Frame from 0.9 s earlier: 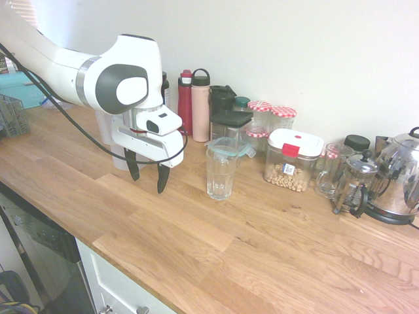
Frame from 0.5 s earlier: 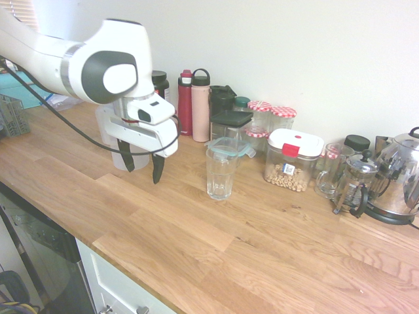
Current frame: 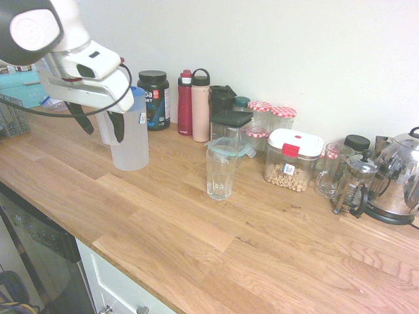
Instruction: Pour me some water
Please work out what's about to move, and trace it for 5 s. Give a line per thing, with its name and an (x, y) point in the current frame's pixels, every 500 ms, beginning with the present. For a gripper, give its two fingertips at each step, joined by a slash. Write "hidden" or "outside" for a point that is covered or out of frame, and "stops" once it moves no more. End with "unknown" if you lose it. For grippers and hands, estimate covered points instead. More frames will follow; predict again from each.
translucent pitcher with blue lid: (126, 128) (126, 128) (126, 128) (126, 128) (123, 128) (117, 124) (124, 132) (143, 151) (184, 172) (229, 179) (257, 177)
gripper: (120, 136)/(92, 129) (109, 122)/(82, 119) (119, 122)/(94, 118) (117, 120)/(99, 118) (112, 119)/(104, 118) (109, 115)/(107, 115) (96, 112)/(93, 112) (112, 131)/(108, 131) (191, 151)/(186, 151) (253, 144)/(249, 145) (262, 129)/(258, 131)

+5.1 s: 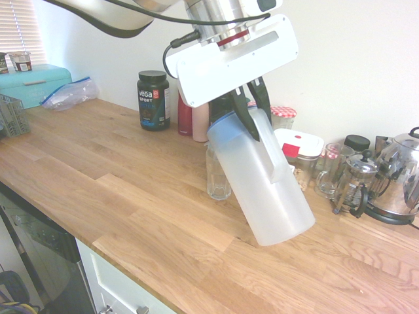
translucent pitcher with blue lid: (260, 177) (263, 173) (261, 171) (259, 169) (245, 150) (251, 151) (242, 177) (190, 136) (157, 115) (134, 103) (130, 107)
gripper: (261, 128)/(257, 130) (257, 125)/(254, 127) (249, 124)/(247, 127) (248, 122)/(246, 125) (256, 106)/(252, 108) (273, 119)/(268, 119) (255, 159)/(250, 158) (182, 128)/(179, 127) (110, 95)/(107, 94) (109, 90)/(106, 89) (113, 98)/(111, 98)

